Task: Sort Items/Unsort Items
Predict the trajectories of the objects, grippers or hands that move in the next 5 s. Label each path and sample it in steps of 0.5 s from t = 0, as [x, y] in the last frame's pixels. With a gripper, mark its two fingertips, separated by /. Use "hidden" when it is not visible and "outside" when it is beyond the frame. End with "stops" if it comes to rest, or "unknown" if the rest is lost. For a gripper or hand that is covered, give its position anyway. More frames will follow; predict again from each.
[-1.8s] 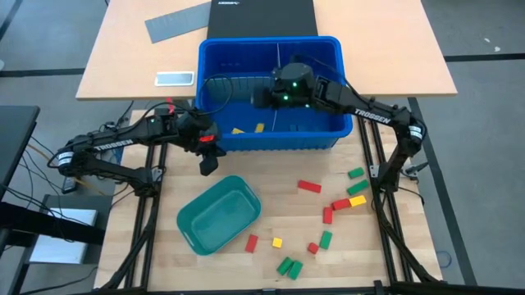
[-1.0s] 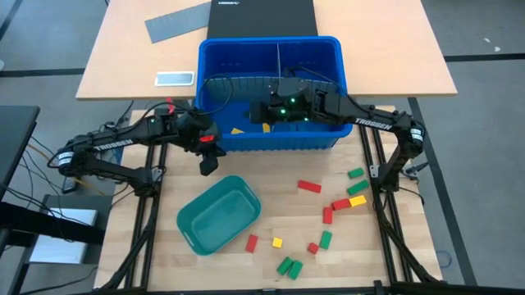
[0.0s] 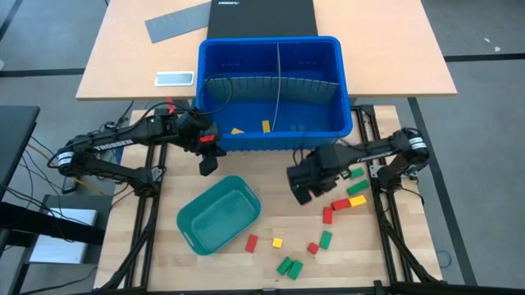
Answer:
yellow rectangular block: [358, 201] [358, 201] hidden hidden hidden [330, 221] [330, 221] [331, 221] [331, 219] hidden hidden
red rectangular block: [341, 204] [341, 204] hidden hidden hidden [313, 211] stops
red rectangular block: [327, 216] [327, 216] [327, 216] [327, 216] [327, 216] [317, 223] [314, 225] [314, 225] [314, 225] [308, 225] [308, 225]
robot's right gripper: [320, 192]/[322, 191] [347, 206]/[348, 197] [362, 211]/[362, 199] [365, 210]/[364, 198] [363, 209]/[362, 198] [340, 223]/[339, 217] [326, 225]/[326, 222] [333, 224]/[330, 209] [336, 226]/[331, 213] [326, 223]/[325, 217] [306, 217]/[307, 209]

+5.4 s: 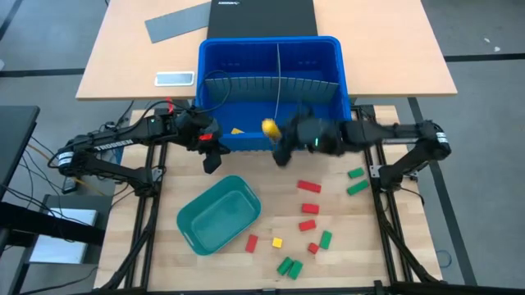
yellow rectangular block: [271, 129] [251, 91] [252, 133] hidden hidden hidden [252, 133] stops
robot's left gripper: [230, 152]/[230, 152] [231, 152]/[231, 152] [237, 152]/[237, 152] [239, 153]/[239, 153] [240, 154]/[240, 154] [240, 156]/[240, 156] [240, 157]/[240, 157] [240, 158]/[240, 159] [234, 162]/[234, 165] [229, 166]/[229, 173] [230, 164]/[230, 172]
robot's right gripper: [270, 136]/[274, 130] [249, 94]/[254, 90] [240, 96]/[251, 91] [238, 102]/[246, 96] [236, 126]/[238, 124] [238, 132]/[238, 132] [239, 143]/[239, 143] [250, 192]/[250, 192] [261, 224]/[262, 222] [278, 253]/[283, 243] [276, 252]/[280, 239]

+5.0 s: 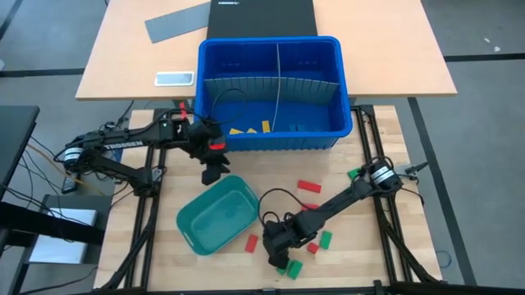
robot's left gripper: [230, 164]/[230, 172] [230, 164]/[230, 172] [231, 162]/[231, 170] [227, 137]/[227, 147] [221, 132]/[222, 142] [220, 126]/[223, 134] [220, 125]/[223, 133] [222, 127]/[224, 135] [223, 130]/[225, 139] stops
robot's right gripper: [276, 252]/[280, 239] [275, 250]/[277, 243] [264, 225]/[266, 218] [260, 183]/[264, 176] [246, 128]/[251, 122] [248, 101]/[258, 92] [260, 127]/[266, 117] [276, 173]/[277, 167] [281, 189]/[282, 184] [273, 198]/[273, 198] [301, 198]/[301, 197]

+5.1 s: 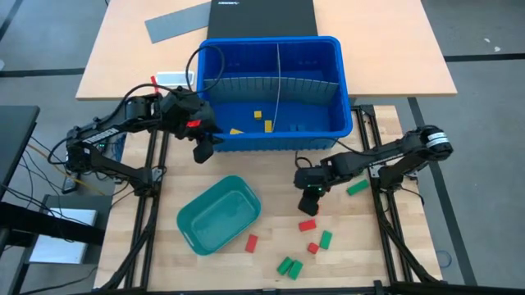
long red block: hidden hidden [309, 187] [307, 185] [306, 183] [292, 163] [279, 143] hidden hidden hidden hidden
robot's left gripper: [223, 132]/[225, 141] [227, 124]/[230, 133] [225, 121]/[229, 129] stops
robot's right gripper: [304, 199]/[305, 198] [308, 191]/[311, 181] [311, 192]/[314, 184] [309, 189]/[311, 183] [310, 189]/[313, 180] [296, 191]/[297, 186] [289, 90]/[294, 85] [309, 49]/[320, 46] [296, 94]/[303, 86] [307, 181]/[307, 170] [317, 215]/[318, 202]

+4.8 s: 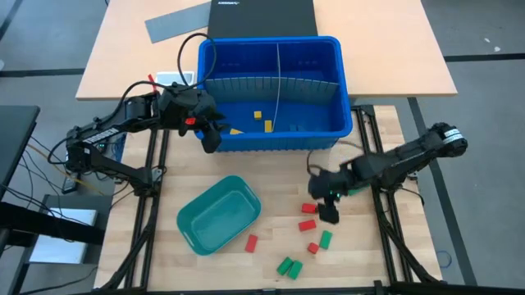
red rectangular block: [310, 209] [308, 209] [307, 203] [300, 138] [302, 66] hidden hidden hidden hidden hidden hidden
robot's right gripper: [315, 211]/[315, 199] [313, 220]/[314, 206] [315, 215]/[315, 209] [301, 155]/[304, 148] [302, 56]/[308, 52] [297, 59]/[312, 53] [303, 112]/[308, 101] [313, 191]/[313, 178] [317, 229]/[314, 214] [307, 235]/[306, 220] [309, 238]/[308, 224]

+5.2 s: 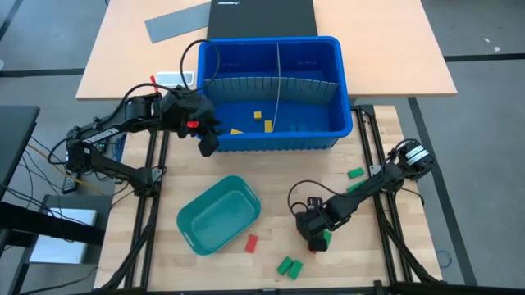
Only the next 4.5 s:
robot's left gripper: [222, 123]/[225, 131] [222, 126]/[225, 133] [232, 120]/[233, 122] [256, 116]/[257, 116] [259, 117]/[259, 117] [260, 122]/[260, 122] [261, 126]/[262, 126] [262, 130]/[262, 130] [260, 133]/[260, 133] [259, 133]/[259, 134]
robot's right gripper: [309, 233]/[308, 225] [298, 212]/[300, 205] [297, 91]/[302, 85] [314, 66]/[318, 63] [313, 67]/[326, 60] [318, 77]/[324, 72] [321, 156]/[322, 152] [320, 232]/[322, 222] [312, 264]/[315, 248] [312, 256]/[316, 241]

